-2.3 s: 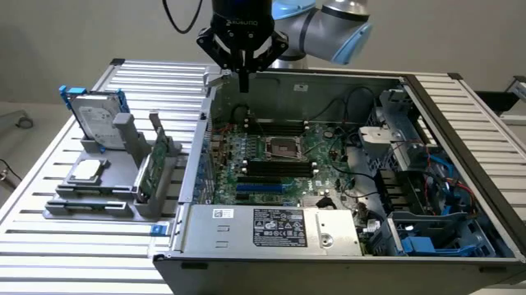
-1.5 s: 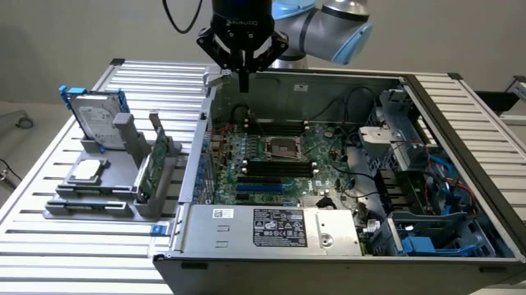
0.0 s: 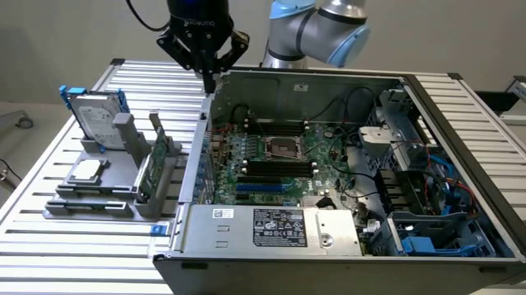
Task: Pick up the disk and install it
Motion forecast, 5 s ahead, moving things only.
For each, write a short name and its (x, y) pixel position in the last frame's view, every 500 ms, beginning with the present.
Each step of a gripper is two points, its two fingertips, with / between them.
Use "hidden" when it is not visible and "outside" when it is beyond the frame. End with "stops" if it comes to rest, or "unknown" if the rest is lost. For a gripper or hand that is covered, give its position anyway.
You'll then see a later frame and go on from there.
gripper: (211, 90)/(211, 90) (198, 92)/(197, 92) (184, 92)/(184, 92) (170, 92)/(170, 92) (157, 91)/(157, 91) (145, 88)/(144, 88) (132, 85)/(132, 85) (121, 82)/(121, 82) (110, 78)/(110, 78) (99, 75)/(99, 75) (90, 72)/(89, 72)

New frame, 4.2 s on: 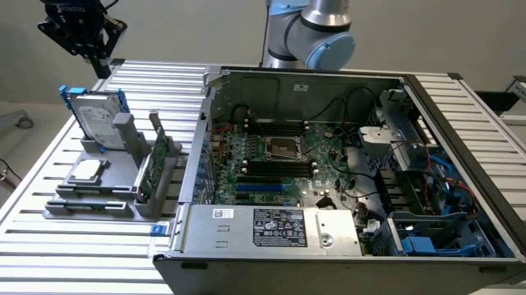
gripper: (106, 77)/(105, 77) (95, 74)/(95, 74) (87, 72)/(87, 72) (83, 70)/(83, 70) stops

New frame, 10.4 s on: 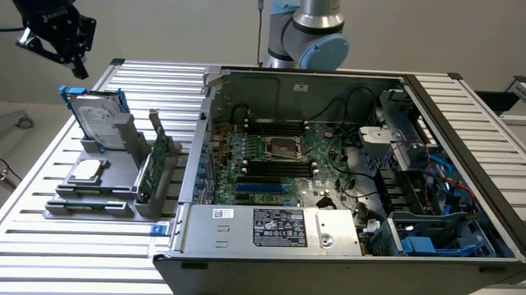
gripper: (82, 77)/(82, 77) (82, 77)/(82, 78) (82, 78)/(81, 78) (81, 79)/(80, 79) (79, 81)/(79, 81) (78, 82)/(78, 82) (78, 82)/(78, 83) (78, 82)/(78, 83) (75, 82)/(75, 83) stops

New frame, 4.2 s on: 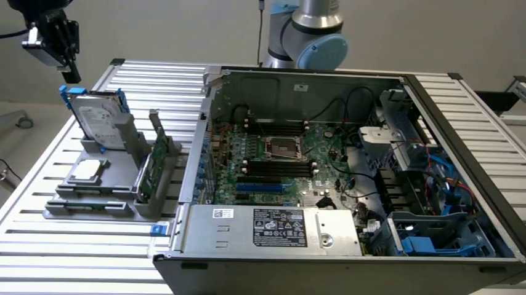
gripper: (74, 82)/(74, 82) (73, 82)/(73, 83) (75, 81)/(72, 85) (77, 79)/(69, 89) (76, 82)/(66, 93) (77, 84)/(68, 96) (80, 85)/(71, 97) (82, 88)/(74, 100) (83, 91)/(75, 103) (85, 94)/(76, 107) (85, 96)/(76, 108)

